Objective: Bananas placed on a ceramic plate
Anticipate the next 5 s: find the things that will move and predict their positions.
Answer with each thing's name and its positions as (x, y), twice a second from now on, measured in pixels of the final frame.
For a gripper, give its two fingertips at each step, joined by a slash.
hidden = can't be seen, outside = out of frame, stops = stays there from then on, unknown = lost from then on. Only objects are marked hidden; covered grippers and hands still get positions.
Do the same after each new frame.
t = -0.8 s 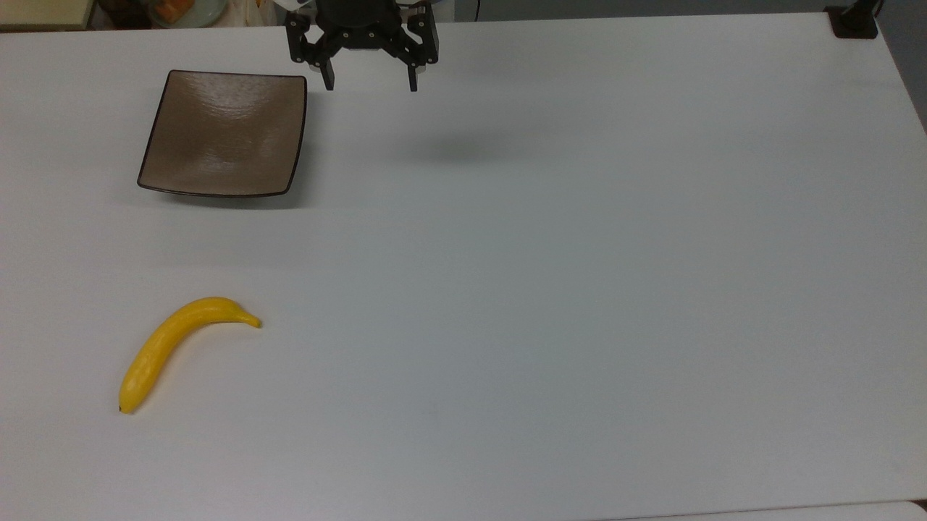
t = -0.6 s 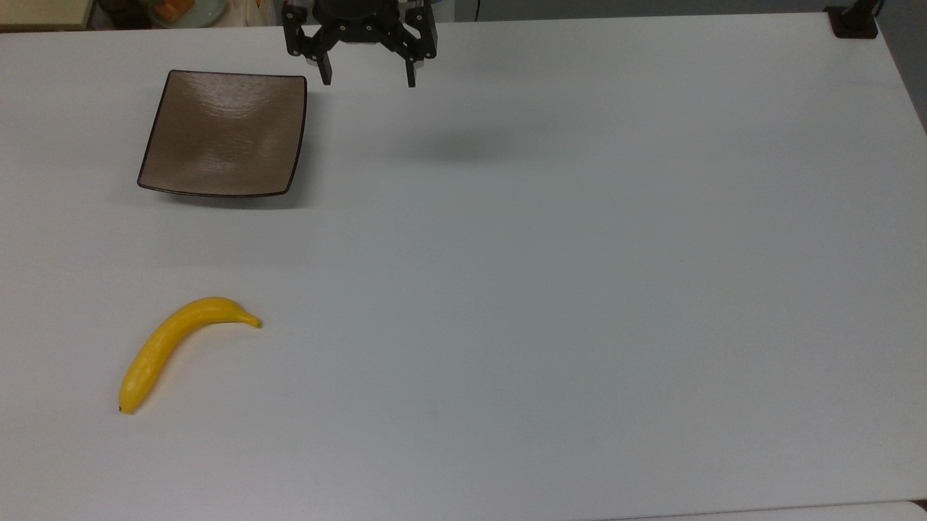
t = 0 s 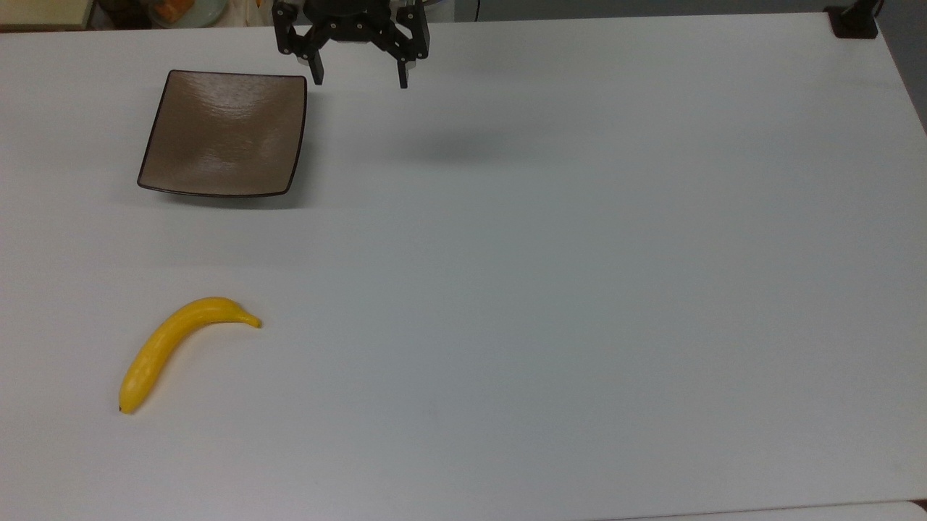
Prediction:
yellow banana: (172, 331) (172, 331) (172, 331) (172, 331) (172, 331) (172, 331) (165, 324) (172, 295) (205, 217) (226, 139) (230, 123)
gripper: (323, 80)/(401, 83) (287, 131)/(362, 145) (203, 180)/(263, 207) (159, 259)/(205, 298) (165, 302)/(203, 345) (168, 325)/(195, 355) (167, 337)/(180, 351) (173, 294)/(189, 306) (205, 223)/(225, 231) (218, 129)/(238, 133) (197, 103)/(253, 111)

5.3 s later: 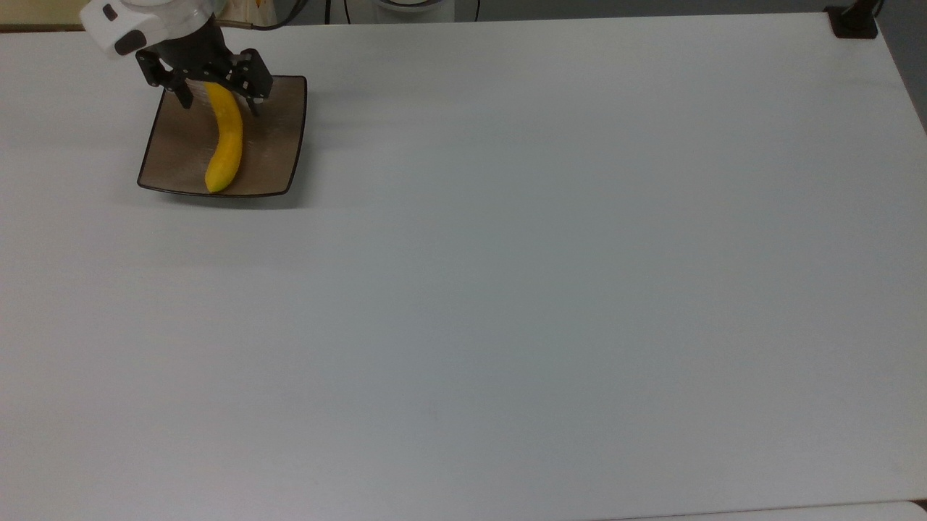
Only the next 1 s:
gripper: (192, 103)/(256, 111) (221, 98)/(293, 108) (337, 97)/(415, 100)

